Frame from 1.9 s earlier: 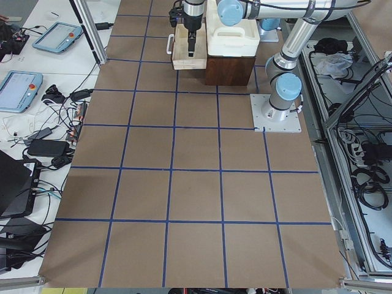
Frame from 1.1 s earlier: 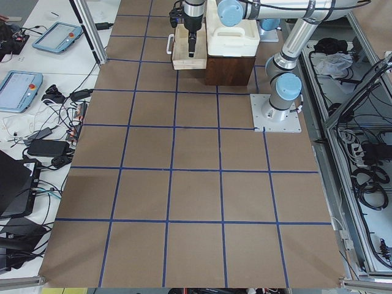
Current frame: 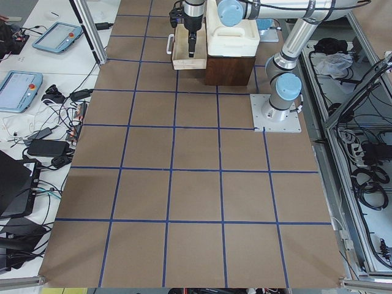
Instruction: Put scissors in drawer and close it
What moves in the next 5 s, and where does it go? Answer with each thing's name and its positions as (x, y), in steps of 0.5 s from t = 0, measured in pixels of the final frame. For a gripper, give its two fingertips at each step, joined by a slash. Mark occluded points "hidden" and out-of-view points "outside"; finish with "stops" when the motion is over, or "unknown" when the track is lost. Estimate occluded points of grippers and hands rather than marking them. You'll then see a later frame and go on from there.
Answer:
robot's right gripper: outside outside outside outside (199, 1)/(188, 1) (200, 3)/(189, 3) (198, 4)/(190, 4) (195, 5)/(192, 5) (195, 5)/(193, 5) (199, 4)/(190, 4) (199, 4)/(190, 4)

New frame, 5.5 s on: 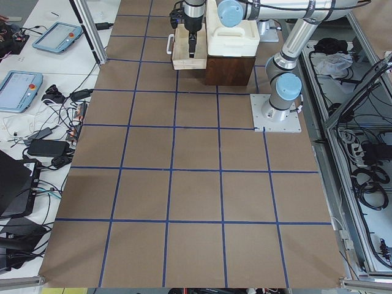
orange-handled scissors: hidden hidden hidden hidden hidden hidden (184, 26) (185, 36) (186, 42) stops
robot's right gripper: (197, 4)/(192, 4) (196, 3)/(192, 3) outside outside outside outside (188, 15)/(182, 14) (189, 36)/(183, 35) (190, 41)/(184, 41) stops

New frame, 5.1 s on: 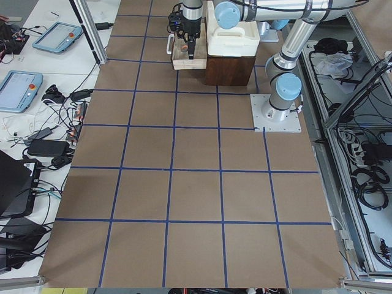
robot's left gripper: (191, 60)/(192, 47) (192, 60)/(192, 48) (193, 59)/(193, 47) (193, 59)/(193, 47) (193, 60)/(193, 47) (187, 60)/(187, 47) (174, 59)/(175, 47) (165, 57)/(166, 46) (160, 60)/(160, 49) (159, 61)/(160, 51) (164, 63)/(165, 54)
robot's right gripper: (191, 42)/(185, 42) (192, 43)/(183, 42) (195, 42)/(180, 41) (191, 37)/(176, 35) (184, 12)/(169, 7) outside outside outside stops

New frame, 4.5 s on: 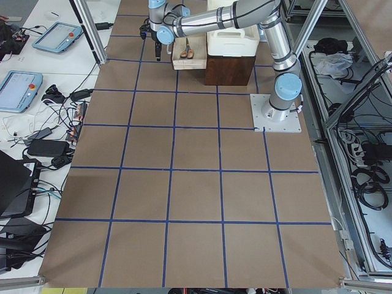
orange-handled scissors: (187, 50) (187, 50) (187, 50) (189, 50) (192, 50) (195, 50) (198, 50) (201, 50) (203, 50) hidden hidden
wooden drawer with white handle: (189, 47) (189, 47) (189, 47) (191, 47) (194, 47) (198, 47) (201, 47) (204, 47) (207, 47) (209, 47) (211, 47)
robot's left gripper: (159, 61)/(160, 51) (164, 63)/(165, 54) (167, 62)/(167, 52) (168, 60)/(169, 51) (171, 60)/(171, 50) (175, 58)/(175, 49) (178, 57)/(178, 48) (182, 57)/(181, 48) (185, 57)/(184, 48) (189, 58)/(187, 49) (192, 57)/(190, 49)

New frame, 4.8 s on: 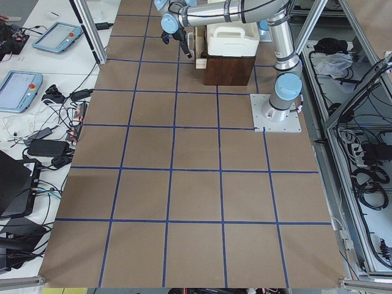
wooden drawer with white handle: (211, 47) (211, 47) (212, 47) (213, 47) (216, 47) (218, 47) stops
robot's left gripper: (191, 58)/(189, 50) (191, 57)/(189, 49) (191, 57)/(189, 49) (193, 55)/(190, 48) (196, 56)/(193, 48) (199, 55)/(196, 48) (200, 55)/(197, 48) (201, 54)/(199, 47) (185, 51)/(183, 42) (168, 47)/(169, 35) (164, 48)/(165, 37)

